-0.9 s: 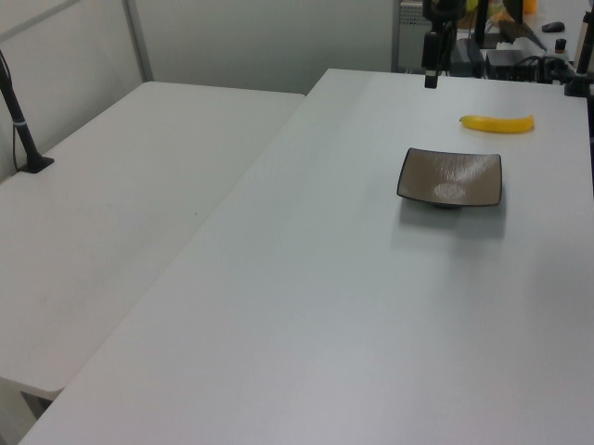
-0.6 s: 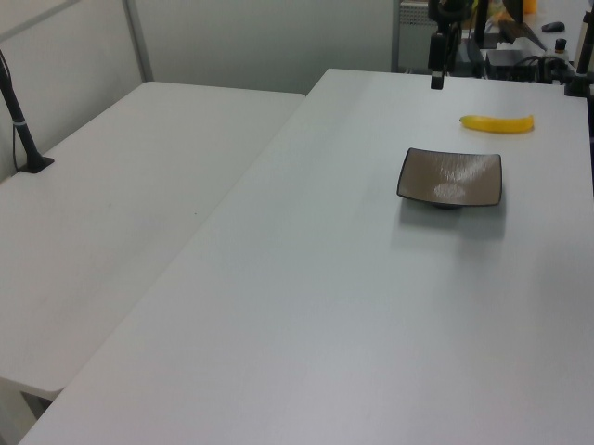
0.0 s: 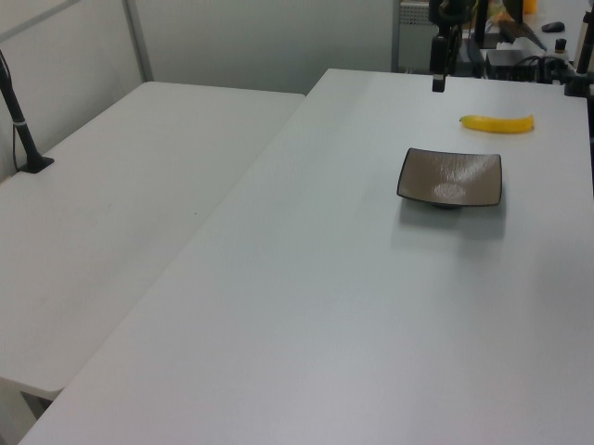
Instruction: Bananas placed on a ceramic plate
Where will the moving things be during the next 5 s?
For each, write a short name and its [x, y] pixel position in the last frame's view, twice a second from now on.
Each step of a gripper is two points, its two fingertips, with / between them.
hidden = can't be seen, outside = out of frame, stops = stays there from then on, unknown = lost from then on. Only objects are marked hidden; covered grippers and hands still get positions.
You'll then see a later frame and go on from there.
yellow banana: [497, 124] [497, 124] [497, 124] [497, 124] [497, 124] [497, 124] [497, 124] [495, 125] [486, 123] [474, 111] [448, 134]
gripper: [448, 75]/[438, 92] [459, 74]/[451, 94] [483, 52]/[479, 72] [495, 61]/[490, 81] [499, 80]/[498, 100] [504, 107]/[505, 126] [503, 125]/[505, 142] [503, 130]/[503, 137] [491, 130]/[492, 136] [482, 118]/[482, 123] [451, 143]/[450, 147]

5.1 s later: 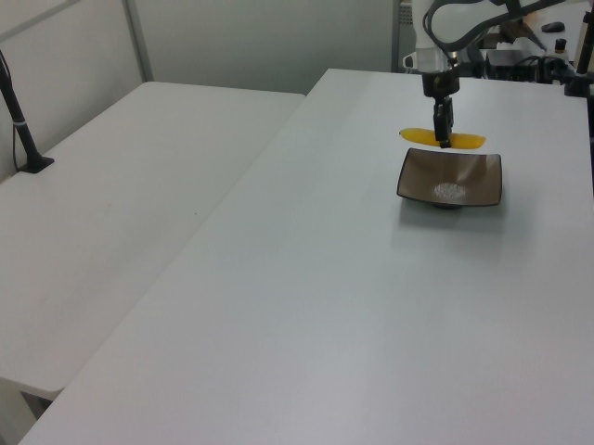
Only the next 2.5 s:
yellow banana: [443, 139] [434, 181] stops
gripper: [448, 148]/[446, 152] [446, 144]/[439, 157] [444, 119]/[435, 133] [438, 86]/[425, 101] [431, 97]/[417, 112] [435, 101]/[422, 121]

